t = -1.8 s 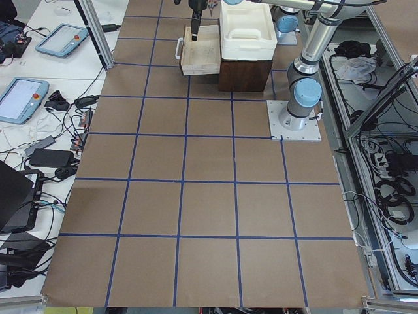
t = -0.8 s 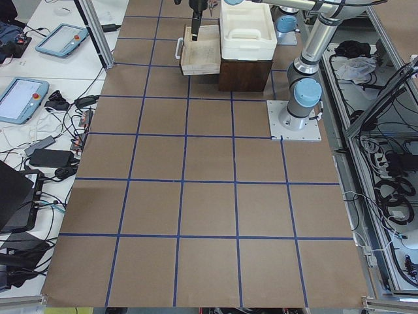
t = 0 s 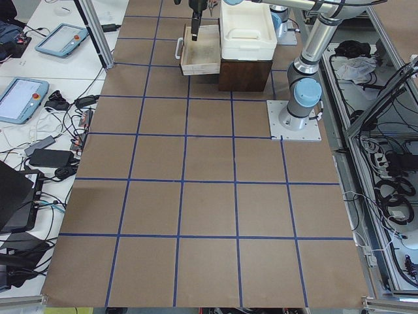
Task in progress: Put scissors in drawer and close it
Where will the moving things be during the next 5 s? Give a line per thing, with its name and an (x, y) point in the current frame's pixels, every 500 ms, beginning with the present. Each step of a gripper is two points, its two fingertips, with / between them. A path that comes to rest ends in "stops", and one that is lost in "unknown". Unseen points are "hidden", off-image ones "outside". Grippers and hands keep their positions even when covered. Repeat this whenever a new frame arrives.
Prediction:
robot's right gripper: outside outside outside outside (216, 6)/(204, 6) (217, 6)/(205, 6) (218, 7)/(207, 7) (219, 7)/(208, 7) (215, 8)/(211, 8) (214, 5)/(210, 5) outside

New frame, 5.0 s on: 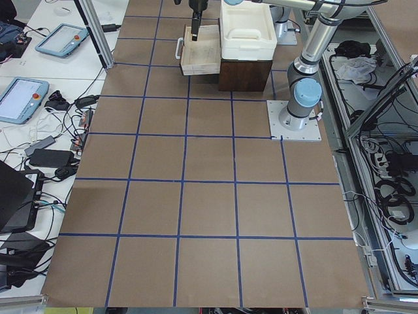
orange-handled scissors: hidden hidden hidden hidden (193, 17) (196, 29) (198, 42) (201, 45) (201, 47) stops
robot's left gripper: (194, 41)/(197, 29) (195, 42)/(197, 29) (195, 42)/(198, 30) (195, 43)/(197, 31) (195, 43)/(197, 31) (194, 44)/(197, 32) (194, 45)/(196, 33) (194, 46)/(196, 33) (194, 47)/(195, 34) (192, 48)/(193, 35) (190, 48)/(191, 36)
robot's right gripper: outside outside outside outside (198, 15)/(193, 14) (199, 34)/(194, 33) (203, 42)/(198, 41) (206, 45)/(200, 45) (204, 48)/(198, 48) (205, 50)/(200, 50) (206, 51)/(200, 50)

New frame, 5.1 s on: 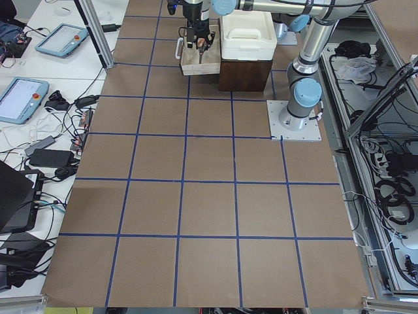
robot's left gripper: (190, 48)/(191, 36) (189, 49)/(191, 36) (180, 49)/(182, 36) (166, 48)/(168, 37) (163, 50)/(163, 39) (166, 55)/(165, 44) (168, 62)/(168, 52) (170, 67)/(170, 57) (170, 69)/(171, 59) (171, 70)/(172, 60) (177, 67)/(178, 57)
robot's right gripper: (208, 50)/(199, 49) (205, 34)/(190, 31) (202, 3)/outside outside outside outside stops

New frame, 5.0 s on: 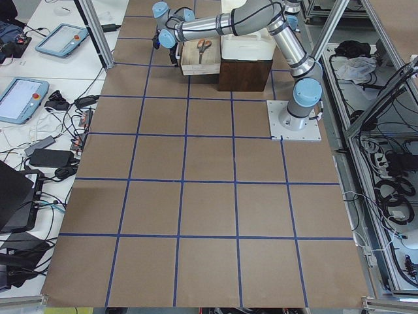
orange-handled scissors: (202, 50) (205, 49) (208, 49) (210, 49) (212, 49) hidden hidden hidden hidden hidden hidden
wooden drawer with white handle: (201, 50) (204, 49) (207, 49) (210, 49) (216, 49) (227, 49) (233, 48) stops
robot's left gripper: (177, 67)/(178, 57) (180, 64)/(180, 54) (182, 60)/(183, 50) (184, 56)/(185, 47) (189, 54)/(190, 45) (200, 55)/(200, 46) (210, 53)/(211, 43) (210, 48)/(211, 38) (199, 41)/(201, 31) (192, 34)/(194, 23) (196, 34)/(199, 23)

